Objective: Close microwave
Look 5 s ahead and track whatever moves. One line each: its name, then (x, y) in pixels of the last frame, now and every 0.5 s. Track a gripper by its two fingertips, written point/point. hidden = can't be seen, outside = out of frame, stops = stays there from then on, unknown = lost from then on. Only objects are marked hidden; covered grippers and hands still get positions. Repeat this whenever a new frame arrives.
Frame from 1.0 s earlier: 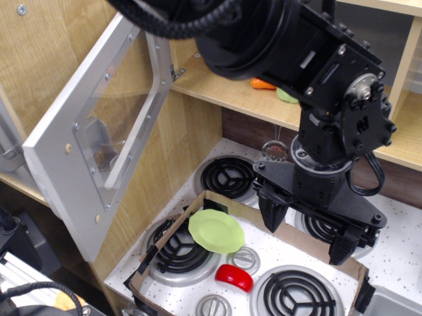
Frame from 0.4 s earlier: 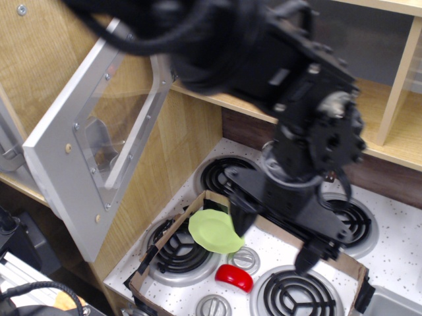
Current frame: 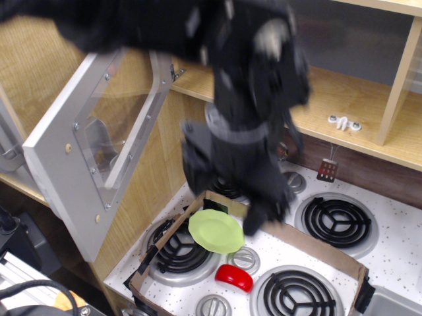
grey microwave door: (107, 125) (107, 125) (107, 125) (107, 125) (107, 125) (116, 127) (164, 135) (215, 116) (237, 109) (236, 109) (233, 111)
black robot gripper: (196, 194)/(250, 235) (119, 129)/(167, 174) (51, 78)/(102, 119) (36, 71)/(90, 94) (46, 104)/(98, 122) (72, 112)/(126, 131) (138, 115)/(189, 135) (180, 19)/(230, 39) (158, 16)/(219, 51) (132, 80)/(184, 118) (160, 97)/(200, 132)

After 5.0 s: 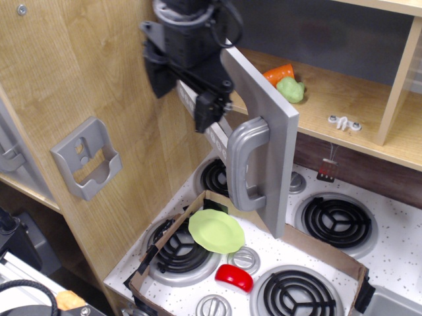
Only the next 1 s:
grey microwave door: (233, 111) (250, 102) (278, 83)
black robot gripper: (160, 97)/(200, 132) (197, 80)/(235, 113) (245, 63)/(280, 96)

